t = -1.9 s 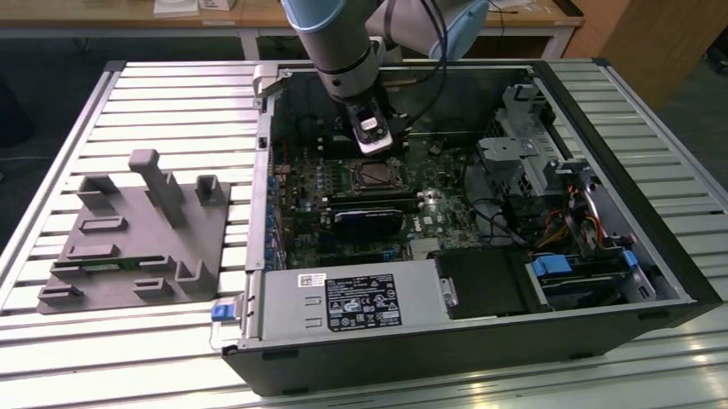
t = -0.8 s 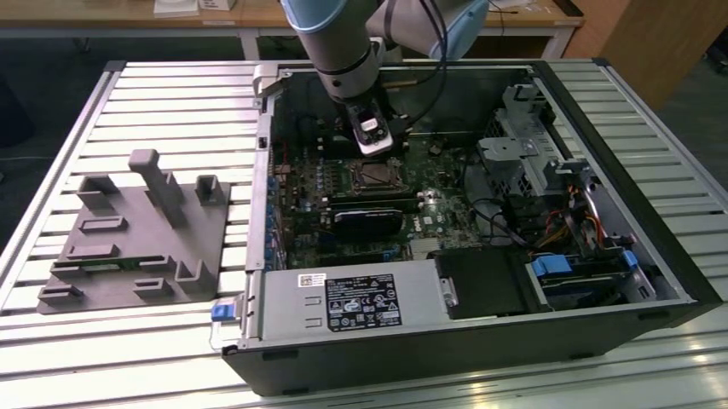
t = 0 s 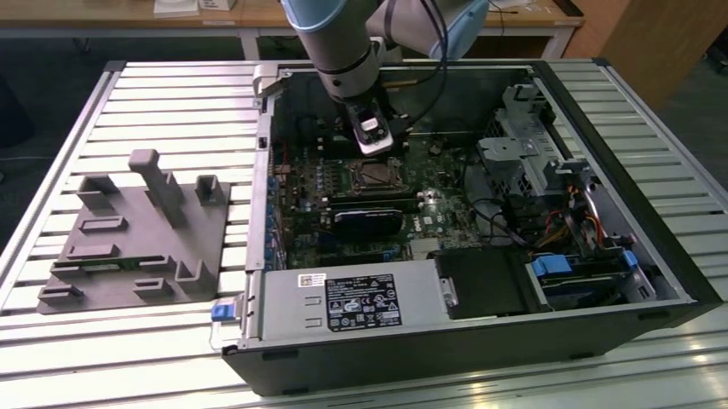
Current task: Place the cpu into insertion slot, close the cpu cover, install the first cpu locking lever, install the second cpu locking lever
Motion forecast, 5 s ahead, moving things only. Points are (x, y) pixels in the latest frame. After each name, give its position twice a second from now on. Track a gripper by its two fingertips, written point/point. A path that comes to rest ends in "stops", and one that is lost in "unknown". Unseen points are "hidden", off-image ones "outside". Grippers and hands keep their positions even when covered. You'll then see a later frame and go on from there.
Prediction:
gripper: (385, 161)/(385, 161) (385, 160)/(385, 160) (386, 155)/(386, 155) (386, 153)/(386, 153) (386, 153)/(386, 153) (386, 156)/(385, 156) (384, 160)/(384, 160) (382, 165)/(382, 165) (380, 169)/(380, 169) (379, 172)/(379, 172) (379, 176)/(379, 176)

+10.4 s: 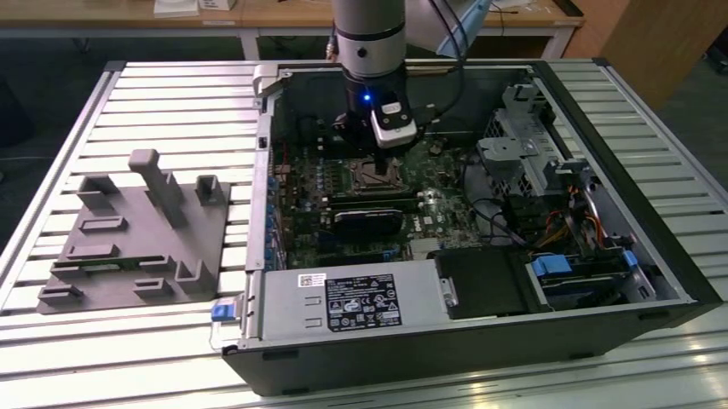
gripper: (384, 178)/(384, 178) (385, 182)/(385, 181) (386, 185)/(385, 185) (384, 186)/(384, 186) (384, 186)/(383, 186) (383, 186)/(383, 186) (379, 187)/(379, 187) (376, 187)/(375, 188) (374, 188)/(374, 188) (366, 190)/(366, 190) (366, 190)/(365, 190)

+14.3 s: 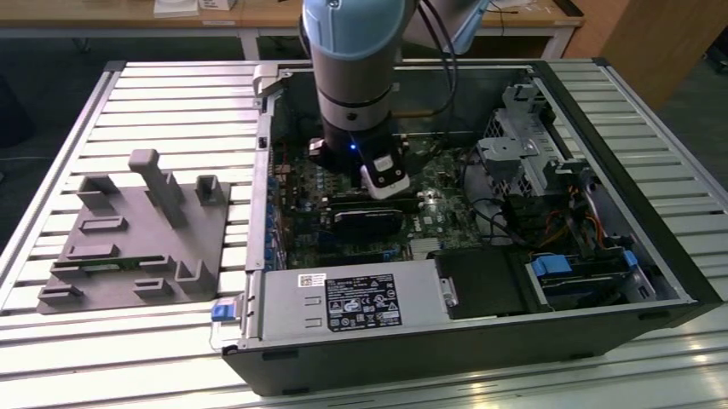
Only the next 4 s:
gripper: (360, 188)/(359, 188) (364, 186)/(364, 186) (366, 184)/(366, 184) (366, 180)/(366, 180) (368, 179)/(367, 179) (370, 179)/(370, 179) (372, 177)/(371, 177) (377, 175)/(376, 175) (381, 173)/(380, 173)

